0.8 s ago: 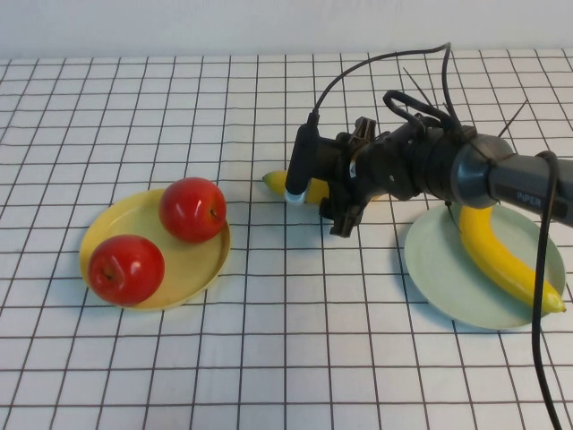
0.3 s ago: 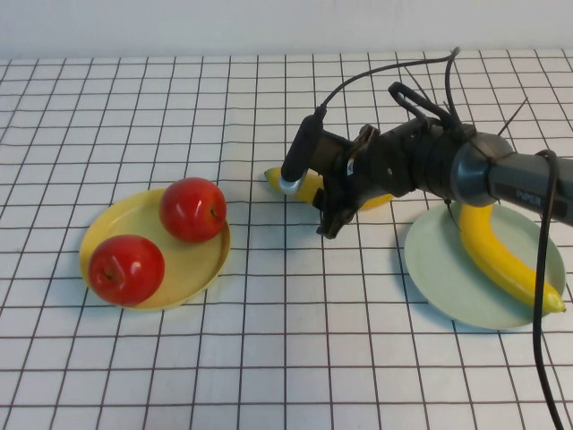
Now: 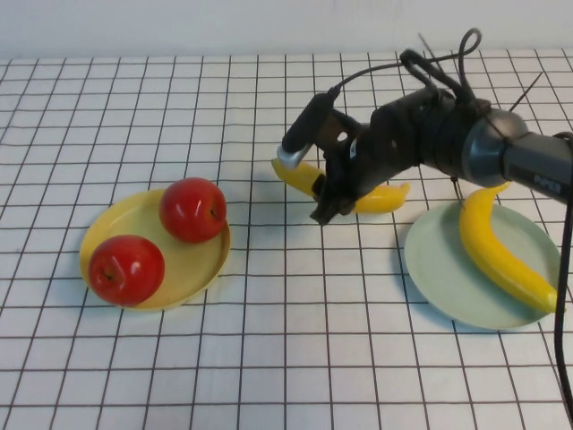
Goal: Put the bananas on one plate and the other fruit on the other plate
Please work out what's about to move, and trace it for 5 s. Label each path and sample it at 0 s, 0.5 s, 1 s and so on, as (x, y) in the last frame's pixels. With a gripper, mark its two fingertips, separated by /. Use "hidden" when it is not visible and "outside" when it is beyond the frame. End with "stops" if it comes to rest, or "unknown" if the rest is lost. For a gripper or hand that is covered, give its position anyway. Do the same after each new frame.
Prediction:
yellow banana: (339, 189) (424, 168) (475, 270) (472, 273) (468, 275) stops
robot's right gripper: (323, 195)/(338, 175) (389, 160)/(417, 146) (443, 246)/(475, 243) (438, 249)/(468, 247) (440, 254)/(480, 251) (440, 152)/(444, 152) (531, 122)/(531, 122) outside outside outside outside

